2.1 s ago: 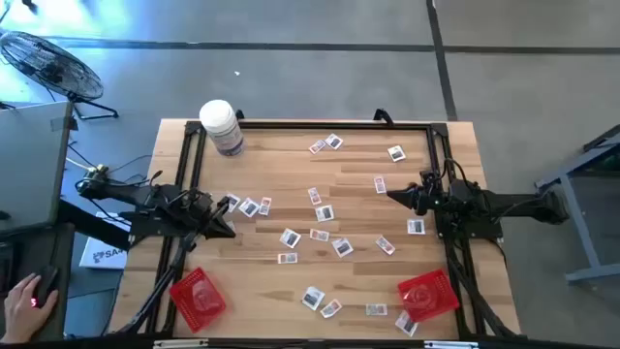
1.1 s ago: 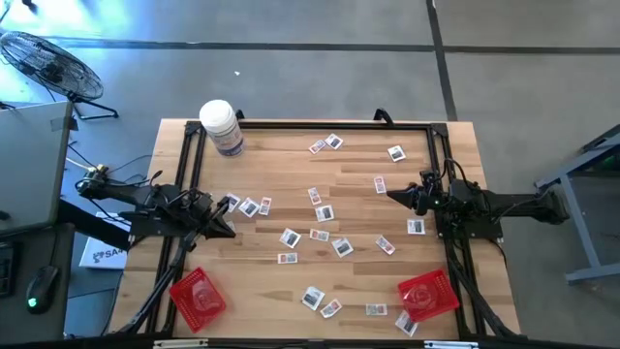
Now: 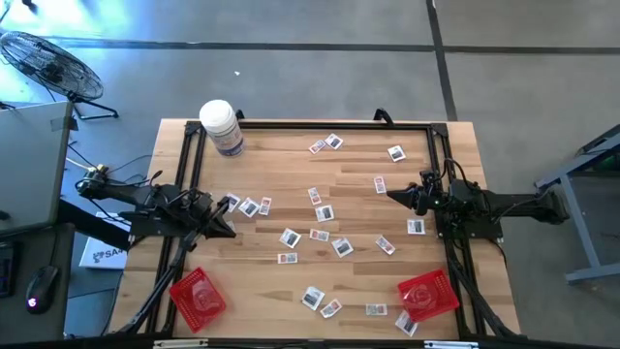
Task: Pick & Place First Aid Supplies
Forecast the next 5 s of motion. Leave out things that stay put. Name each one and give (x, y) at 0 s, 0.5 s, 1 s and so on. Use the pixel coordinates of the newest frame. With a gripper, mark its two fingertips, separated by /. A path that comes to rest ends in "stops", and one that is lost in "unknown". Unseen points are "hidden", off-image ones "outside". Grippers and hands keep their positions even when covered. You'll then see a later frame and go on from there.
robot's left gripper: (236, 236)/(235, 236) (244, 206)/(244, 206) (235, 173)/(235, 173) (238, 177)/(238, 177) (249, 186)/(249, 186) (262, 198)/(262, 198) (274, 203)/(274, 204) (268, 211)/(270, 216) (266, 206)/(268, 211) (265, 209)/(267, 215) (265, 209)/(268, 218)

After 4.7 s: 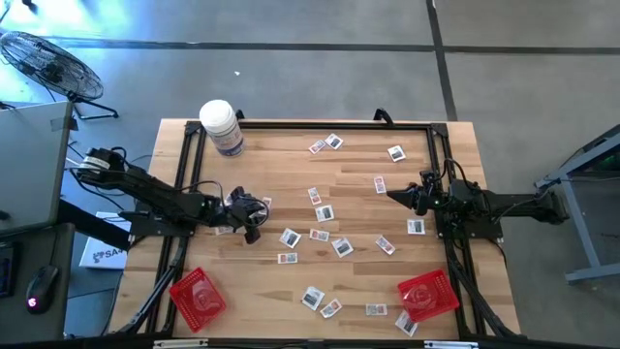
small white and red packet: (264, 206) (265, 206) (265, 206) (264, 207) (267, 207) (275, 217) (276, 225) stops
robot's left gripper: (265, 209)/(269, 217) (264, 210)/(267, 218) (264, 210)/(266, 217) (267, 214)/(268, 216) (270, 215)/(270, 215) (276, 222)/(276, 222) (277, 231)/(277, 231) (272, 231)/(272, 233) stops

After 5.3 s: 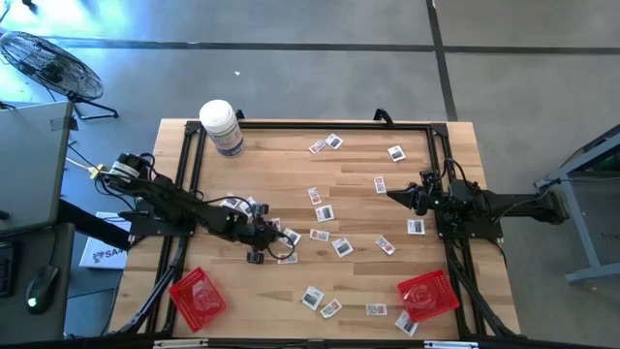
small white and red packet: (275, 226) (273, 219) (269, 231) (241, 264) hidden hidden hidden (198, 293) stops
robot's left gripper: (275, 231)/(275, 234) (277, 227)/(277, 227) (273, 233)/(273, 233) (241, 266)/(241, 266) (199, 300)/(199, 300) (199, 296)/(200, 298) (214, 285)/(218, 293) (227, 247)/(232, 254) (217, 222)/(222, 227) (209, 220)/(215, 225) (217, 225)/(224, 229)

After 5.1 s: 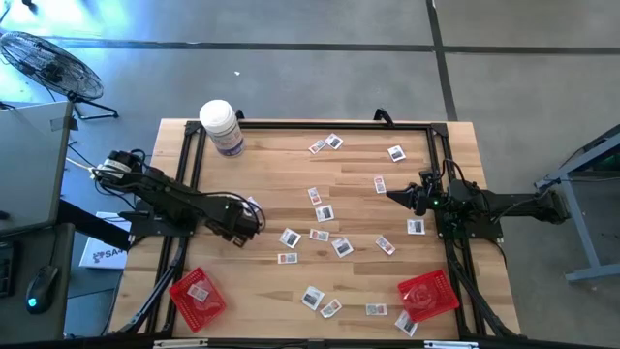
robot's left gripper: (221, 228)/(228, 233) (233, 238)/(238, 243) (249, 242)/(254, 247) (258, 242)/(260, 249) (261, 236)/(261, 243) (259, 237)/(259, 245) (260, 239)/(260, 246) (261, 241)/(261, 249) (259, 244)/(259, 252) (257, 244)/(257, 244) (259, 240)/(259, 240)

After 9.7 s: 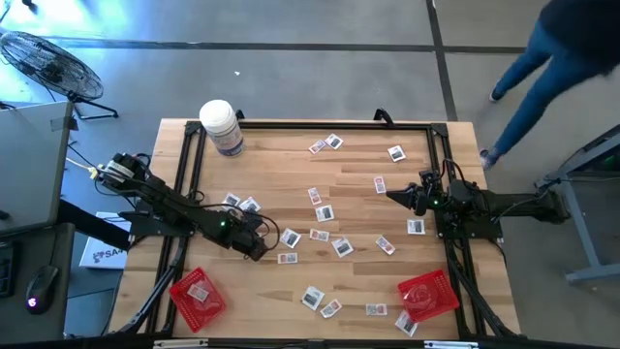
small white and red packet: (249, 251) hidden hidden (209, 299) hidden hidden hidden hidden hidden (195, 290) (195, 290)
robot's left gripper: (255, 233)/(255, 233) (254, 231)/(254, 231) (250, 252)/(250, 252) (215, 288)/(215, 288) (193, 288)/(193, 288) (193, 285)/(194, 285) (195, 285)/(198, 288) (236, 270)/(238, 273) (282, 261)/(284, 265) (286, 254)/(290, 259) (285, 256)/(289, 260)

